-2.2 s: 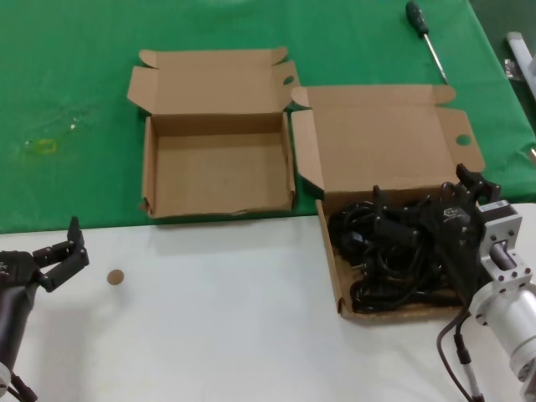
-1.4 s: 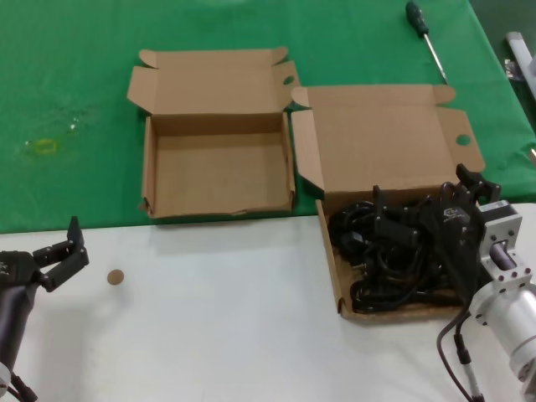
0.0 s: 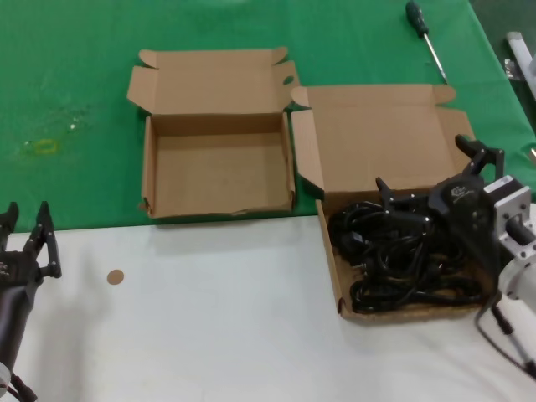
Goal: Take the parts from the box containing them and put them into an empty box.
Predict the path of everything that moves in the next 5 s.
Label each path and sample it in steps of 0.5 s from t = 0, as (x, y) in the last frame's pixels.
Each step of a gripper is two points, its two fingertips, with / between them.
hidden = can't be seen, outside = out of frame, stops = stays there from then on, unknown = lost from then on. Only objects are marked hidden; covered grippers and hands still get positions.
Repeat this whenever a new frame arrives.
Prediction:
black coiled power cord: (415, 236) (415, 236) (415, 236) (415, 236) (415, 236) (415, 236) (416, 235) (420, 230) (408, 203) (370, 155) (305, 147)
robot's left gripper: (15, 211)/(48, 208) (25, 209)/(39, 208) stops
robot's right gripper: (383, 183)/(459, 143) (386, 194)/(442, 127) (405, 226)/(421, 141) (458, 236)/(440, 158) (458, 257)/(433, 184) (445, 259)/(422, 198) (440, 259)/(423, 219) (434, 245)/(428, 231) (436, 221)/(433, 210) (385, 163)/(383, 151) (273, 149)/(271, 137)

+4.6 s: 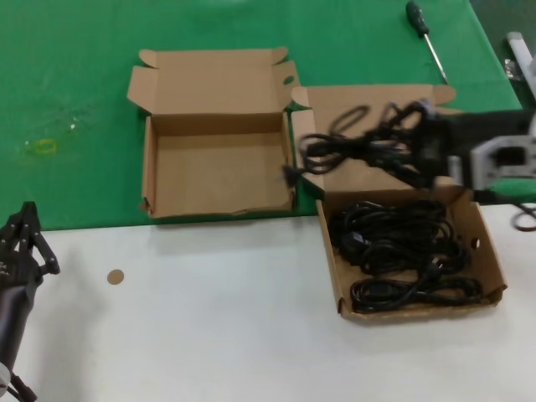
black coiled power cord: (362, 145) (291, 147) (219, 150) (225, 154) (227, 159) stops
robot's left gripper: (29, 208)/(36, 208) (29, 208)/(36, 208) (29, 208)/(36, 208) (29, 208)/(36, 208) (29, 208)/(36, 208) (29, 208)/(36, 208) (29, 208)/(36, 208) (24, 209)/(40, 208) (10, 212)/(53, 209) outside/(68, 214) outside/(74, 217)
robot's right gripper: (363, 156)/(361, 144) (257, 150)/(255, 139) (223, 157)/(221, 147) (234, 156)/(231, 145) (241, 158)/(237, 137) (268, 148)/(264, 101) (294, 156)/(294, 83) (290, 165)/(305, 85) (291, 170)/(327, 95) (306, 174)/(361, 111) (333, 180)/(403, 134)

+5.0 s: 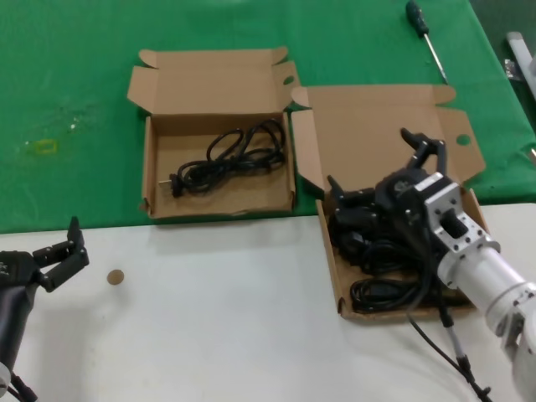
robot's right gripper: (333, 180)/(403, 134) (371, 189)/(450, 164) (379, 190)/(459, 169) stops

